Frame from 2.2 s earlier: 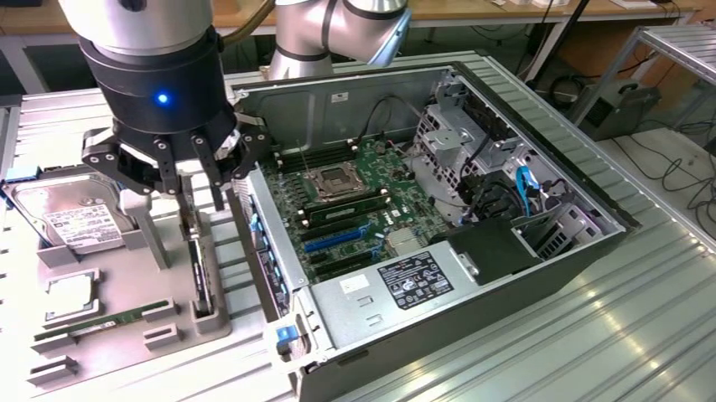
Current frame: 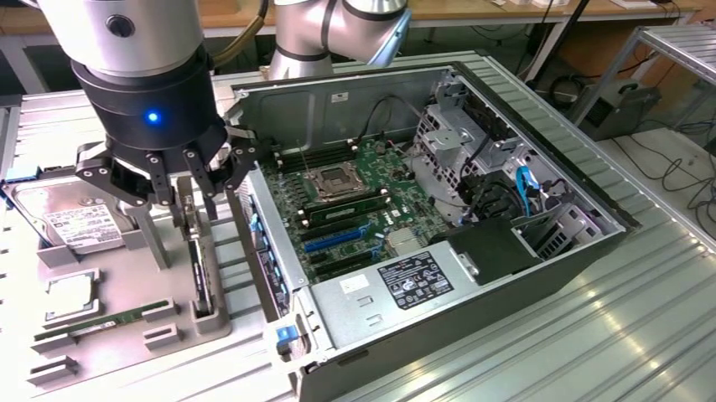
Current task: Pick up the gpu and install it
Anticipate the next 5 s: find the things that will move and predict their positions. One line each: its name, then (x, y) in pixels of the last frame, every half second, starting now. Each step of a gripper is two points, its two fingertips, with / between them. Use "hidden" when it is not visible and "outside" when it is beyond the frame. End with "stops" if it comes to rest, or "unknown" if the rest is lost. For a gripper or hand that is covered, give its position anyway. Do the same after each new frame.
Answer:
gripper: (212, 211)/(183, 216) (210, 213)/(182, 218) (209, 214)/(180, 220) (209, 215)/(180, 220) (209, 215)/(181, 221) (209, 216)/(181, 221) (208, 217)/(181, 223) (208, 219)/(181, 225) (208, 221)/(181, 227) stops

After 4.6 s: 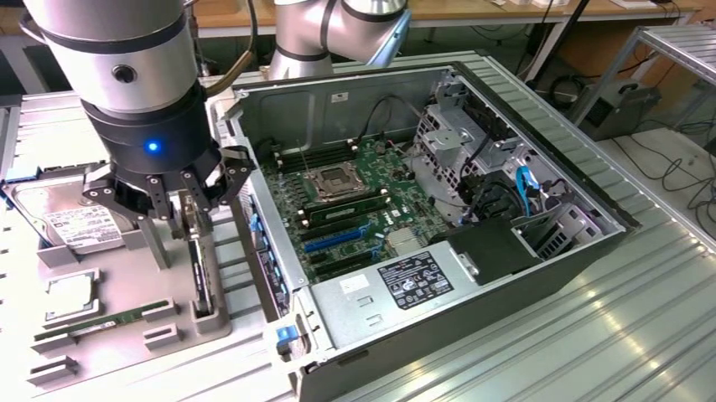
gripper: (208, 224)/(181, 229) (208, 225)/(181, 231) (208, 227)/(182, 233) (208, 229)/(181, 235) (206, 232)/(180, 238) (205, 234)/(180, 240) (205, 238)/(180, 243) (207, 247)/(185, 252) (204, 249)/(190, 252) stops

